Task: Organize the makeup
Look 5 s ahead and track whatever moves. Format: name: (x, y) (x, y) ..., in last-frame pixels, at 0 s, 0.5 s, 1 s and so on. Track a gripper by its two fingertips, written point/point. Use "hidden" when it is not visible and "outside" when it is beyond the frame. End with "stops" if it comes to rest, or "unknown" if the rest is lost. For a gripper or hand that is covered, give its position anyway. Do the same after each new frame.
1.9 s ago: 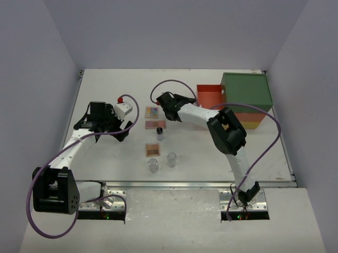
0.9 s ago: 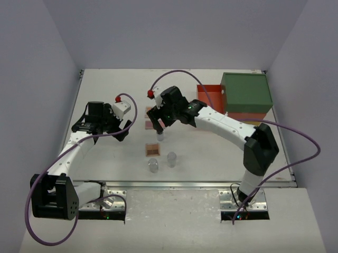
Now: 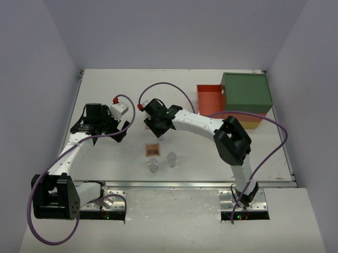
clear bottle with black cap: (160, 134) (161, 134) hidden hidden (205, 103) (204, 106) (204, 104) (203, 104) (201, 105) hidden hidden
robot's right gripper: (157, 134)/(162, 130) (160, 131)/(164, 128) (203, 84)/(208, 83) (203, 88)/(207, 86) (202, 105)/(206, 103) (202, 103)/(207, 101) (200, 98)/(210, 95) (206, 98)/(206, 98) (206, 92)/(206, 92) (184, 106)/(199, 96) (170, 156)/(182, 141)

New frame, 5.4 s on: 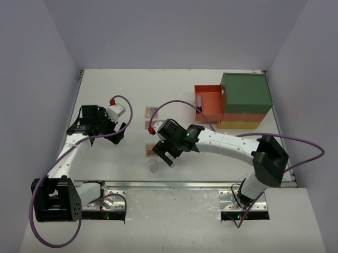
clear bottle: (172, 160) (172, 160) (174, 159) hidden hidden hidden hidden hidden (206, 105) stops
robot's left gripper: (110, 126)/(124, 137) (110, 126)/(123, 138) (110, 123)/(124, 134) (111, 123)/(125, 133) (111, 124)/(124, 134) (111, 123)/(124, 134) (111, 121)/(124, 132) (110, 122)/(124, 133) (109, 123)/(123, 134) (101, 134)/(116, 145) (93, 146)/(109, 156)
robot's right gripper: (166, 161)/(176, 148) (169, 160)/(175, 153) (172, 155)/(177, 150) (208, 95)/(216, 94) (206, 91)/(213, 89) (201, 94)/(208, 92) (202, 101)/(209, 99) (200, 105)/(210, 101) (189, 101)/(202, 93) (153, 162)/(160, 143) (150, 170)/(158, 154)

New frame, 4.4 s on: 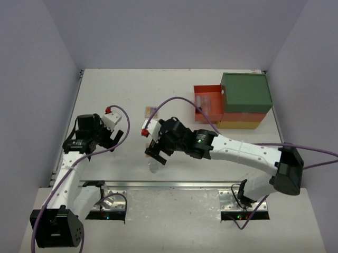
clear bottle: (153, 166) (153, 166) (153, 166) hidden (185, 110) (195, 98) hidden hidden hidden hidden (214, 106)
robot's left gripper: (103, 130)/(118, 142) (94, 146)/(110, 156) (90, 146)/(107, 155) (89, 146)/(107, 154) (89, 144)/(107, 151) (91, 137)/(110, 143) stops
robot's right gripper: (153, 156)/(161, 138) (151, 170)/(159, 153) (150, 167)/(153, 160) (157, 159)/(161, 153) (171, 124)/(177, 120) (202, 92)/(209, 89) (199, 93)/(202, 87) (211, 98)/(215, 93) (209, 101)/(214, 97) (207, 106)/(217, 99) (197, 98)/(203, 94)

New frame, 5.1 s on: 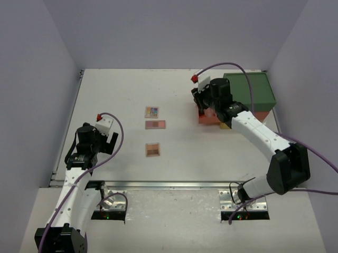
red drawer: (212, 105) (212, 105) (214, 104) (225, 103) (235, 102) (244, 102) stops
robot's left gripper: (93, 136)/(111, 143) (93, 136)/(111, 143) (94, 137)/(112, 144) (94, 137)/(111, 144) (91, 128)/(109, 137) (91, 128)/(109, 138) (93, 128)/(110, 138) stops
robot's right gripper: (194, 100)/(199, 96) (186, 112)/(188, 111) (195, 109)/(198, 107) (209, 101)/(212, 99) (219, 99)/(222, 97) (224, 108)/(227, 106) (216, 103)/(218, 100) (220, 105)/(222, 102) (222, 109)/(224, 106) (223, 110)/(225, 106) (225, 109)/(226, 107)

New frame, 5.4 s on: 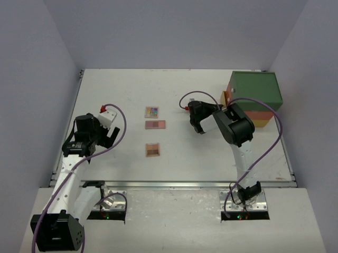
yellow drawer: (238, 109) (219, 107) stops
square brown eyeshadow palette: (153, 150) (153, 150) (153, 150) (153, 150) (153, 150) (153, 150) (153, 150) (153, 151) (159, 144) (198, 107) (207, 101)
robot's left gripper: (95, 129)/(112, 138) (95, 129)/(112, 138) (95, 130)/(112, 140) (93, 130)/(110, 139) (87, 139)/(106, 147) (86, 140)/(105, 147) stops
robot's right gripper: (221, 107)/(221, 105) (200, 104)/(201, 102) (198, 111)/(200, 105) (162, 126)/(173, 113) (151, 150)/(167, 142) (151, 153)/(168, 147) (143, 155)/(161, 150) (146, 151)/(157, 149) (154, 146)/(164, 141) (196, 105)/(208, 104) (207, 100)/(218, 99)

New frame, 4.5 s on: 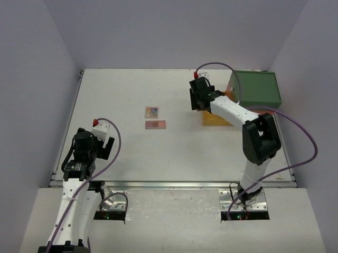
square brown eyeshadow palette: (201, 105) (207, 101) (209, 106) stops
multicolored eyeshadow palette: (152, 112) (152, 112) (152, 112) (152, 112) (152, 112) (152, 112) (151, 112) (153, 111) (157, 110) (160, 112) (160, 112)
robot's left gripper: (87, 142)/(106, 148) (86, 142)/(105, 148) (91, 134)/(109, 143) (118, 114)/(133, 126) (144, 107)/(157, 116) (144, 111)/(158, 115) (148, 112)/(158, 115) (151, 113)/(160, 117) (153, 107)/(160, 115) (154, 109)/(161, 117) (155, 109)/(162, 118)
robot's right gripper: (197, 105)/(209, 103) (206, 100)/(217, 99) (202, 99)/(218, 96) (202, 100)/(217, 95) (204, 97)/(220, 92) (203, 100)/(220, 96) (201, 99)/(218, 96) (188, 100)/(203, 97) (180, 95)/(192, 95) (163, 100)/(170, 103) (157, 106)/(163, 110)

